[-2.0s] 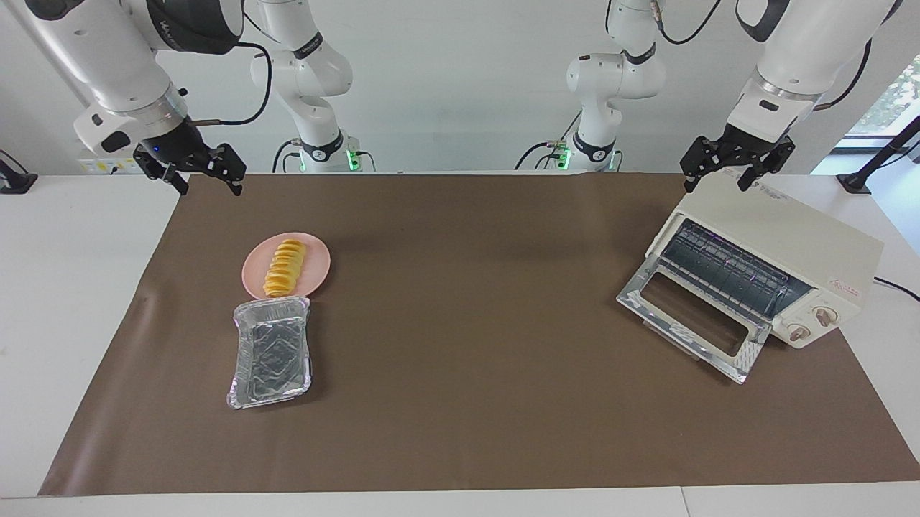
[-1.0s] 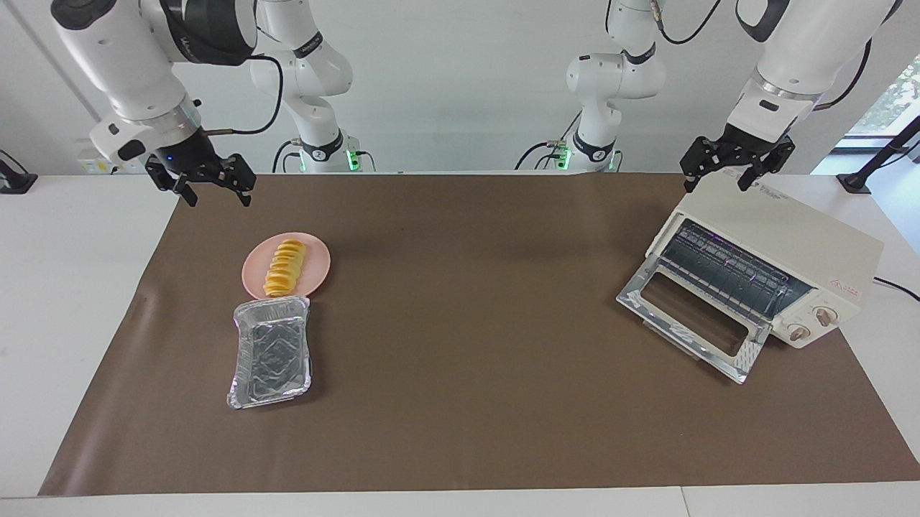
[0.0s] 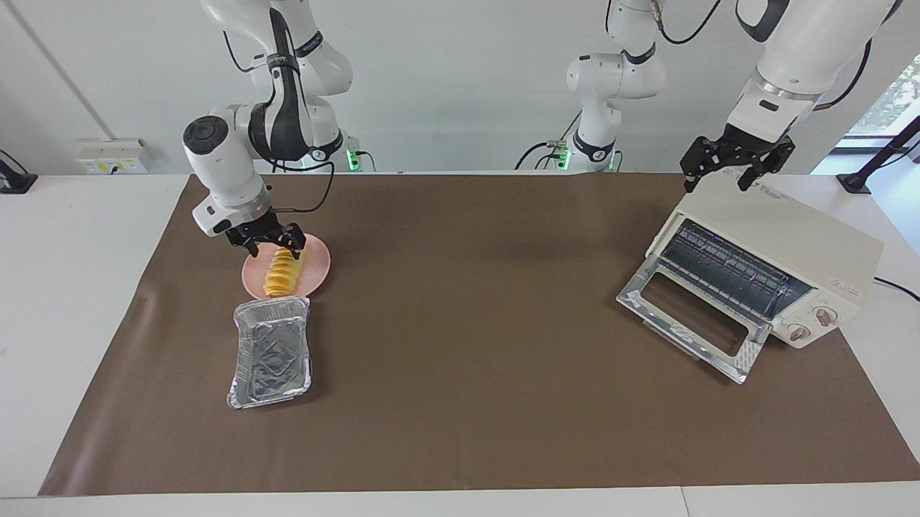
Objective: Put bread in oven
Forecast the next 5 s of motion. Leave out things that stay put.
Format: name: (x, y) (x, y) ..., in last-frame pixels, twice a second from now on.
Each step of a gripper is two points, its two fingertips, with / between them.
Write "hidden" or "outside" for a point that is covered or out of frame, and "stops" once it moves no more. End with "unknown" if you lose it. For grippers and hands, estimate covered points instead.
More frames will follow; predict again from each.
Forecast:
yellow ridged bread: (285, 267) (285, 267) (285, 267) (295, 260) (285, 245) (249, 302) (254, 351) (265, 358) (280, 364) stops
robot's right gripper: (257, 255)/(296, 257) (262, 258)/(300, 260) (275, 267)/(297, 268) (293, 257)/(298, 258) (270, 254)/(275, 254) (239, 324)/(243, 324) (251, 353)/(256, 352) (270, 358)/(277, 356) (269, 359)/(285, 357) (248, 357)/(293, 350) (223, 319)/(272, 313)

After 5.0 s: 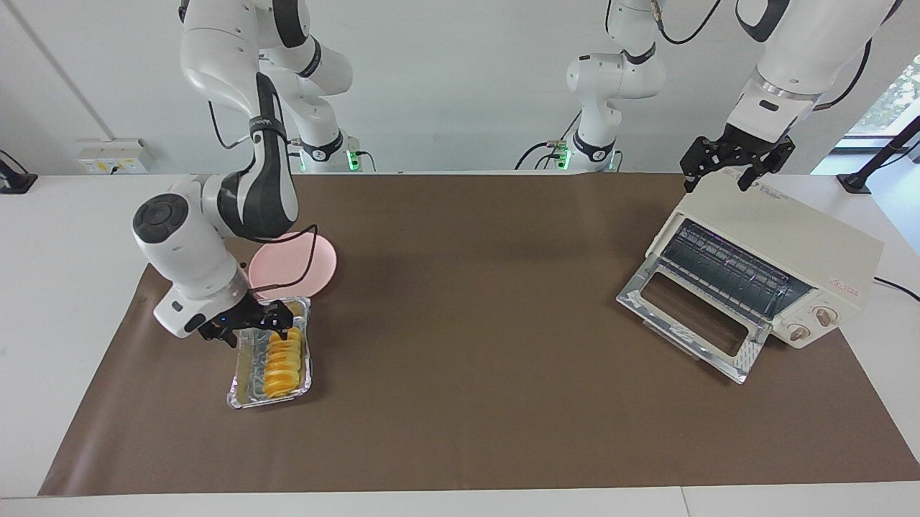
yellow ridged bread: (283, 360) (283, 360) (283, 360) (283, 360) (283, 360) (276, 366) (297, 367) (376, 360) (450, 364) (489, 361) (494, 360)
aluminium foil tray: (270, 352) (270, 352) (270, 352) (270, 352) (270, 352) (265, 356) (287, 355) (367, 348) (444, 353) (487, 350) (491, 350)
robot's right gripper: (224, 322)/(273, 316) (198, 305)/(247, 301) (191, 336)/(238, 331) (204, 351)/(248, 346) (219, 351)/(255, 347) (238, 350)/(240, 349) (250, 344)/(251, 344) (339, 336)/(340, 336) (417, 340)/(418, 340) (458, 338)/(458, 337) (451, 338)/(464, 336)

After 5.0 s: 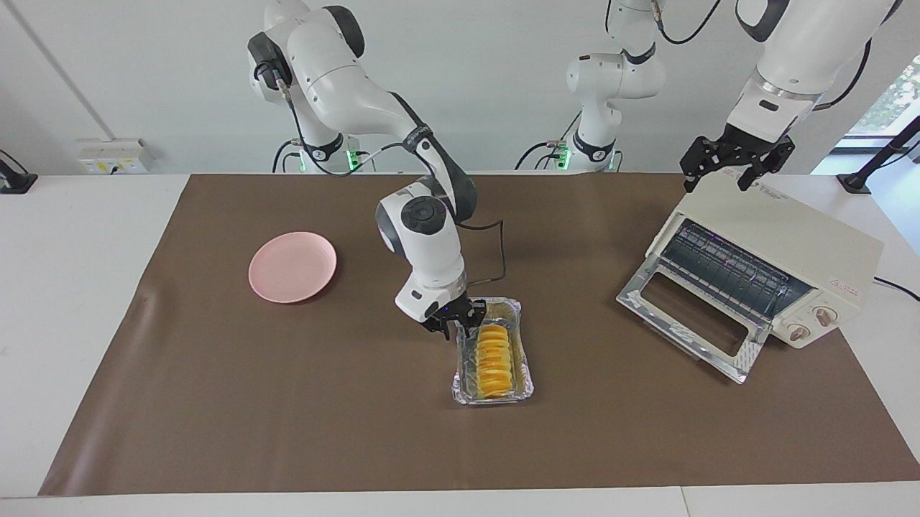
robot's left gripper: (691, 189)/(741, 187) (691, 189)/(741, 187) (691, 189)/(741, 187) (688, 183)/(738, 181) (681, 185)/(729, 182) (582, 237)/(631, 235) (461, 301)/(506, 295) (433, 336)/(475, 330) (430, 342)/(471, 338) (425, 342)/(461, 338) (431, 347)/(460, 343)
robot's right gripper: (449, 338)/(464, 336) (426, 336)/(470, 331) (320, 291)/(370, 290) (215, 207)/(270, 209) (178, 204)/(232, 208) (162, 206)/(216, 211) (168, 209)/(222, 213) (161, 209)/(216, 214) (161, 206)/(214, 211) (174, 204)/(228, 205) (177, 204)/(230, 205)

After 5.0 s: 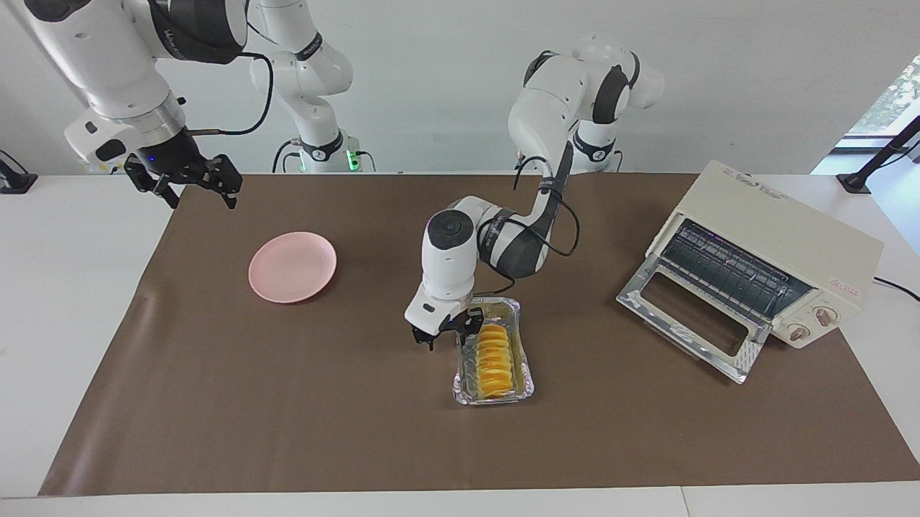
yellow ridged bread: (493, 360) (491, 359) (490, 365) (541, 351) (641, 321) (706, 310) (714, 314) (727, 306) (733, 292) (734, 286) (739, 278)
aluminium foil tray: (490, 350) (488, 351) (487, 356) (538, 345) (637, 318) (703, 308) (712, 312) (721, 304) (729, 291) (733, 286) (736, 279)
robot's left gripper: (430, 347)/(459, 342) (439, 347)/(451, 345) (451, 347)/(452, 347) (510, 332)/(510, 332) (603, 326)/(603, 325) (668, 328)/(668, 327) (672, 337)/(672, 336) (682, 325)/(682, 324) (693, 306)/(693, 305) (697, 297)/(697, 296) (701, 290)/(702, 289)

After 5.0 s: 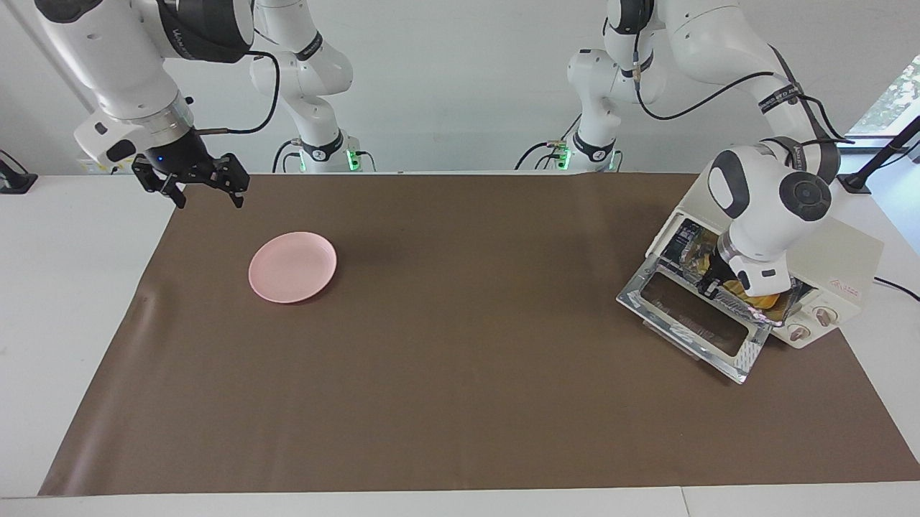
robot's left gripper: (702, 289)/(702, 288) (703, 284)/(703, 283) (701, 283)/(701, 283) (699, 286)/(703, 281) (689, 298)/(707, 270) (695, 305)/(714, 276) (692, 302)/(713, 273) (693, 284)/(717, 253) (710, 232)/(747, 211) (715, 172)/(759, 169) (696, 181)/(744, 180)

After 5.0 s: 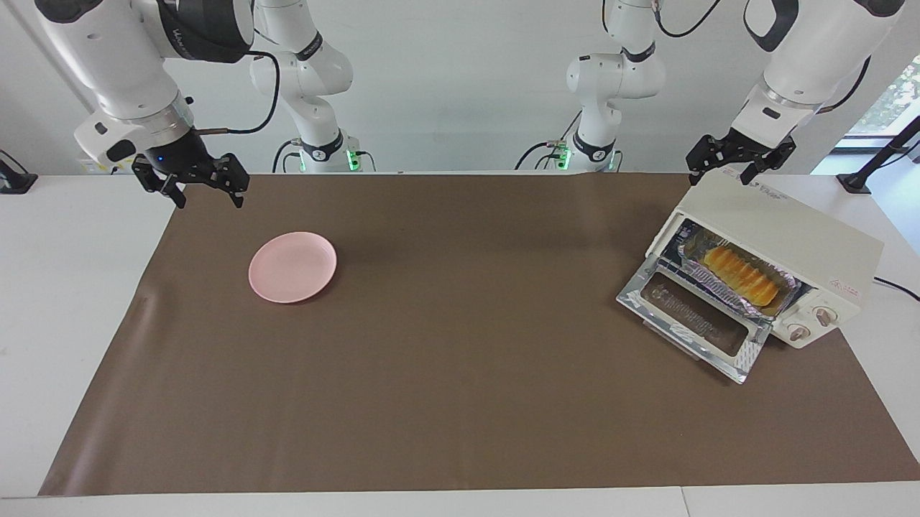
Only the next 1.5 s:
robot's left gripper: (696, 182)/(744, 181) (696, 197)/(742, 196) stops

